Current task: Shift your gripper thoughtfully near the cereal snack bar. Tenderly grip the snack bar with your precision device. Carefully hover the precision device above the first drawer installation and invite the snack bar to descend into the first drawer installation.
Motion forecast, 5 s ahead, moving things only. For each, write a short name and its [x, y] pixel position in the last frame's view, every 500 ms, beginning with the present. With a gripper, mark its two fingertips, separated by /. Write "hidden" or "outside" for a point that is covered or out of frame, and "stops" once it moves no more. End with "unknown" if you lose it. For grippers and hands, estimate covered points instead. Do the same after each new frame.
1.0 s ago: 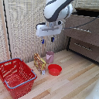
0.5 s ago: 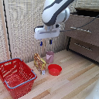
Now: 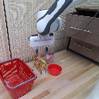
yellow cereal snack bar box: [40, 64] [40, 64] [40, 64] [40, 64] [41, 59] [42, 49] [44, 37] [48, 23] [57, 10] [74, 2] hidden
gripper: [47, 51]/[38, 52] [45, 58]/[37, 60] [45, 62]/[36, 64] [42, 62]/[38, 63] [42, 59]/[40, 60] [43, 49]/[41, 49] [44, 36]/[42, 36] [47, 22]/[44, 22] [56, 5]/[53, 5] outside outside

